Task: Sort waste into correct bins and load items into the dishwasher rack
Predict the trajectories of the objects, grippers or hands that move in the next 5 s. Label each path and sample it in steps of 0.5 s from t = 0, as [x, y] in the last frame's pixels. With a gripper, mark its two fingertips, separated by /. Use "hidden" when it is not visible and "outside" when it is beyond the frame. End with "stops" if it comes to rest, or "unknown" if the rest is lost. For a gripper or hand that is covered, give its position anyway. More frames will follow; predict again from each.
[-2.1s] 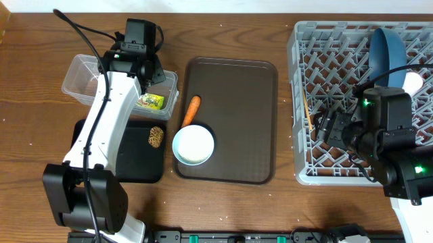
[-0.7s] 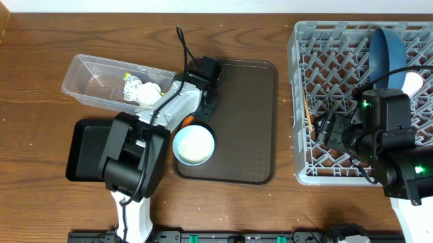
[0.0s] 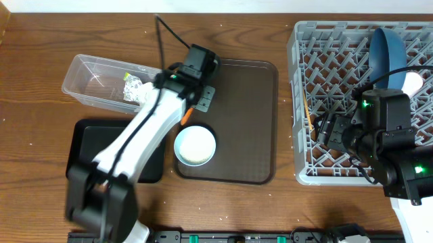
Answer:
orange carrot: [191, 110] [138, 133] [129, 149] [127, 153] [122, 157] [121, 161] [119, 166] stops
light blue bowl: [195, 145] [195, 145] [195, 145] [195, 145] [195, 145] [195, 145] [192, 142] hidden [134, 138] [130, 138] [129, 138]
white rice: [196, 146] [196, 146] [196, 146] [196, 146] [196, 146] hidden hidden hidden [131, 155] stops
left gripper: [187, 103]/[198, 109] [131, 126]/[141, 125] [117, 140]/[114, 150] [137, 133]/[161, 140] [189, 146]/[204, 154] [203, 150]/[210, 155] [201, 148]/[207, 152] [166, 138]/[171, 141] [143, 129]/[147, 132] [135, 131]/[139, 134] [134, 131]/[138, 134]

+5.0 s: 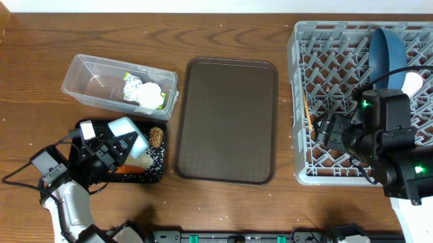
light blue bowl: [129, 138] [131, 138] [132, 138] [133, 138] [167, 123] [246, 98] [324, 90] [317, 103] [309, 92] [305, 89] [305, 89]
left gripper: [134, 131]/[137, 134] [137, 132]/[140, 136] [138, 133]/[142, 136] [139, 132]/[143, 135] [172, 122]/[176, 125] [254, 103]/[255, 107] [333, 92]/[334, 97] [331, 93]/[332, 97] [312, 70]/[313, 76] [291, 60]/[292, 64] [251, 66]/[255, 71]
right gripper: [315, 133]/[327, 107] [315, 133]/[327, 107] [315, 133]/[327, 107] [315, 133]/[327, 107] [322, 128]/[334, 103] [357, 130]/[369, 107] [354, 134]/[365, 111] [353, 136]/[363, 114] [353, 138]/[363, 115] [350, 138]/[361, 116] [339, 134]/[359, 116]

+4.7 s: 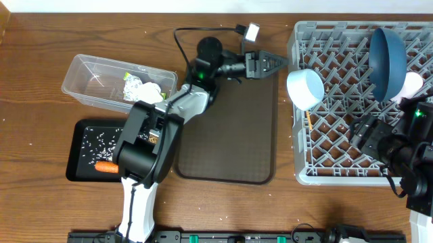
left gripper: [288, 60]/[288, 63] [226, 70]/[232, 76] [170, 86]/[179, 99] [140, 117]/[147, 147] stops
right gripper: [349, 138]/[360, 116] [331, 130]/[359, 116] [315, 125]/[356, 117] [308, 130]/[346, 120] [307, 134]/[349, 123] [301, 140]/[347, 113] [294, 148]/[337, 124] [289, 153]/[329, 133] stops

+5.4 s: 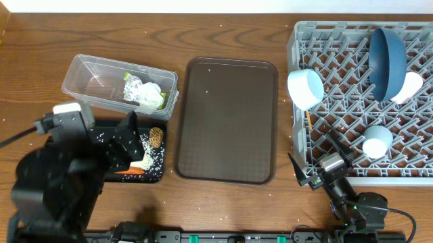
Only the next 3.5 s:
left gripper: [133, 111]/[141, 151] [114, 132]/[144, 150] [102, 147]/[149, 148] [118, 141]/[160, 140] [121, 140]/[161, 139] [124, 138]/[162, 138] stops

